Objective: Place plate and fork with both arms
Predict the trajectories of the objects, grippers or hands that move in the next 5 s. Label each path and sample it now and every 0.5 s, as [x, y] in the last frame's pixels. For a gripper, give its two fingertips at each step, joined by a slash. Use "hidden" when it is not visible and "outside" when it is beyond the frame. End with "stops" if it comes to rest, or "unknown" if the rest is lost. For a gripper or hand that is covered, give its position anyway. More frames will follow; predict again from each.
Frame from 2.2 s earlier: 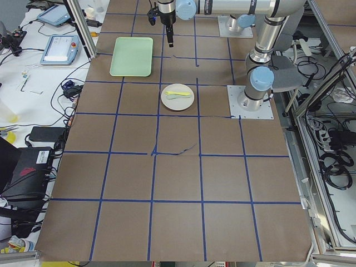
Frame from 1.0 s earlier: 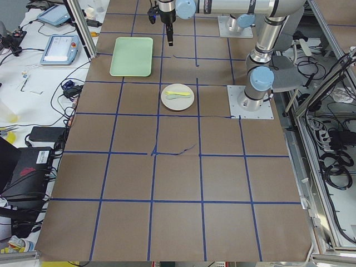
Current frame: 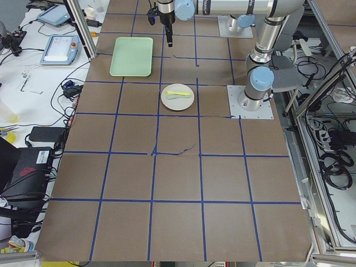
white round plate: [177, 97] [177, 97] [177, 97] [177, 97] [177, 97] [177, 97] [177, 98] [177, 98] [165, 86] [153, 74] [144, 65]
yellow plastic fork: [178, 93] [178, 93] [178, 93] [178, 93] [178, 93] [178, 94] [178, 95] [178, 96] [166, 83] [159, 76] hidden
pale green spoon: [178, 97] [178, 97] [178, 97] [178, 97] [178, 97] [178, 97] [178, 98] [178, 99] [166, 87] [159, 80] hidden
right gripper: [170, 47]/[170, 45] [169, 49]/[169, 47] [168, 53]/[168, 50] [169, 76]/[169, 71] [171, 98]/[171, 93] [172, 114]/[172, 108] [171, 115]/[172, 110] [171, 116]/[172, 112] [160, 104]/[161, 101] [149, 90]/[150, 88] [138, 78]/[139, 75]

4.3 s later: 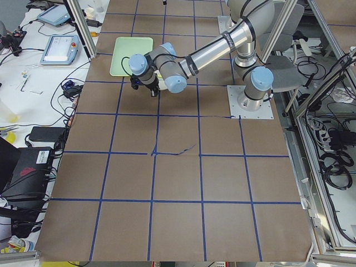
white round plate: [158, 79] [148, 69] [139, 60] [134, 55] stops
right gripper: [154, 96]/[155, 93] [143, 84]/[144, 81] [132, 71]/[133, 69] [127, 64]/[128, 62] [128, 63]/[129, 60] [130, 67]/[131, 62] [134, 73]/[134, 68] [140, 79]/[139, 75] [143, 80]/[141, 76] stops
left gripper: [165, 5]/[165, 3] [166, 6]/[165, 4] [166, 7]/[166, 5] [167, 7]/[166, 5] [166, 7]/[165, 5] [158, 11]/[157, 8] [146, 21]/[146, 18] [136, 35]/[136, 32] [135, 41]/[135, 39] [135, 47]/[135, 44] [135, 49]/[135, 46]

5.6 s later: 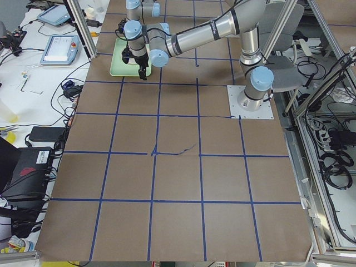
right gripper: [144, 80]/[142, 76] [144, 80]/[142, 76] [144, 81]/[142, 76] [144, 81]/[141, 77] [144, 82]/[141, 77] [144, 81]/[142, 77] [144, 80]/[142, 76] [145, 77]/[143, 73] [149, 73]/[146, 68] [156, 64]/[154, 60] [163, 56]/[162, 53]
left gripper: [135, 51]/[135, 49] [135, 52]/[135, 50] [134, 48]/[134, 47] [133, 42]/[133, 41] [132, 37]/[132, 36] [132, 42]/[132, 40] [133, 43]/[133, 42] [135, 36]/[135, 34] [136, 31]/[136, 29] outside outside

